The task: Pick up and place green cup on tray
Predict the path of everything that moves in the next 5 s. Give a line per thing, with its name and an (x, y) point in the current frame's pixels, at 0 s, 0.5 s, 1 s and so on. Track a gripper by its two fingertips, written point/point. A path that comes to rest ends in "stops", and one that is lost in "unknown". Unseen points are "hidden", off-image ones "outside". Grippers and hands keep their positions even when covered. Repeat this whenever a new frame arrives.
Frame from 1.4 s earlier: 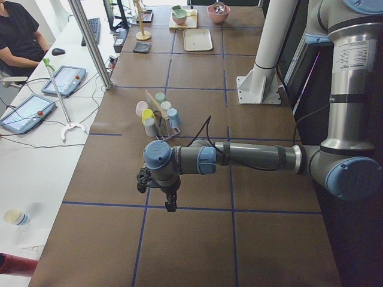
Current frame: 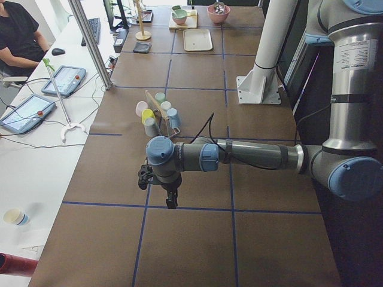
cream tray: (197, 40) (197, 40) (197, 40) (197, 40) (197, 40) (197, 40) (197, 40) (197, 40) (197, 40) (196, 41) (195, 51)
robot's right gripper: (193, 10)/(192, 6) (193, 14)/(192, 9) (195, 23)/(194, 19) (197, 28)/(196, 24) (198, 30)/(198, 26) (199, 31)/(199, 28) (200, 32)/(199, 29) (200, 32)/(200, 30) (200, 31)/(200, 31) (198, 30)/(198, 30) (196, 36)/(196, 36)

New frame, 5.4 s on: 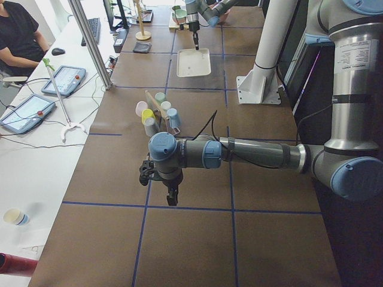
cream tray: (194, 62) (197, 78) (197, 83) (197, 87) stops
robot's left gripper: (176, 202)/(178, 181) (175, 201)/(178, 180) (177, 200)/(180, 180) (178, 200)/(181, 179) (173, 184)/(178, 164) (172, 157)/(181, 141) (168, 117)/(182, 108) (168, 99)/(183, 95) (171, 94)/(183, 93) (169, 91)/(183, 94) (167, 81)/(180, 89)
robot's right gripper: (197, 49)/(197, 49) (200, 64)/(200, 64) (204, 71)/(204, 70) (204, 71)/(204, 70) (192, 56)/(195, 53) (183, 38)/(186, 35) (184, 31)/(186, 28) (184, 28)/(187, 25) (186, 22)/(187, 19) (187, 20)/(189, 16) (188, 20)/(190, 16)

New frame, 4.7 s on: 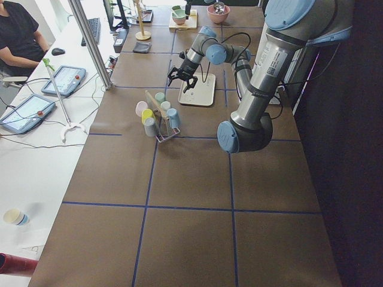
robot's left gripper: (169, 88)/(183, 94) (165, 77)/(178, 87) (163, 73)/(174, 85) (159, 80)/(169, 92) (158, 78)/(166, 90) (159, 82)/(168, 93) (160, 87)/(170, 97) (160, 89)/(170, 99) (159, 92)/(169, 102) (156, 94)/(165, 104) (154, 98)/(164, 107)
robot's right gripper: (187, 20)/(189, 16) (189, 19)/(191, 16) (191, 19)/(193, 15) (191, 16)/(193, 12) stops

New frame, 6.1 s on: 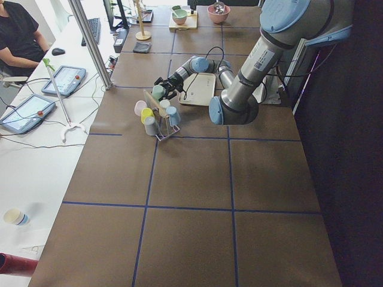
green cup: (159, 93) (160, 83) (167, 75) (174, 69) (182, 65) (188, 66) (192, 72) (195, 77) stops
robot's left gripper: (152, 95)/(159, 101) (153, 84)/(160, 92) (162, 69)/(170, 78) (169, 67)/(177, 71) (176, 63)/(184, 62) (183, 69)/(190, 66) (189, 76)/(196, 72) (190, 77)/(197, 73) stops

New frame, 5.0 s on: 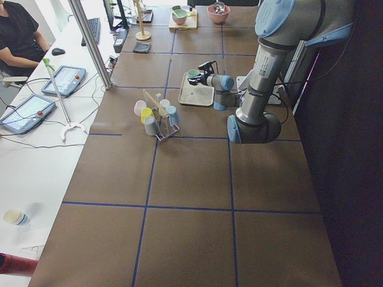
robot's left gripper: (189, 79)/(197, 75) (188, 81)/(197, 76) (188, 81)/(197, 77) (186, 71)/(196, 68) (181, 59)/(191, 56) (163, 67)/(173, 63) (154, 98)/(163, 90) (161, 140)/(169, 127) (165, 187)/(172, 168) (172, 210)/(174, 188) (173, 210)/(174, 188)
robot's right gripper: (191, 12)/(194, 9) (191, 12)/(194, 9) (191, 12)/(194, 9) (191, 12)/(194, 9) (192, 12)/(194, 8) (192, 10)/(194, 6) (193, 9)/(195, 5) (193, 8)/(195, 4) (196, 4)/outside (199, 2)/outside (199, 5)/(199, 1)

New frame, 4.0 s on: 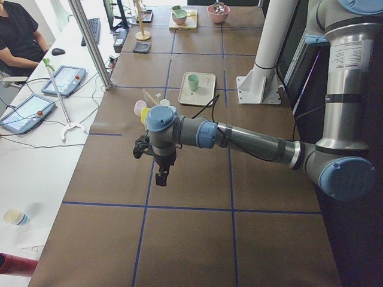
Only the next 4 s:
robot's left gripper: (164, 183)/(171, 165) (171, 210)/(174, 188) (173, 210)/(174, 188) (172, 209)/(173, 187) (169, 207)/(171, 185) (170, 202)/(174, 181) stops

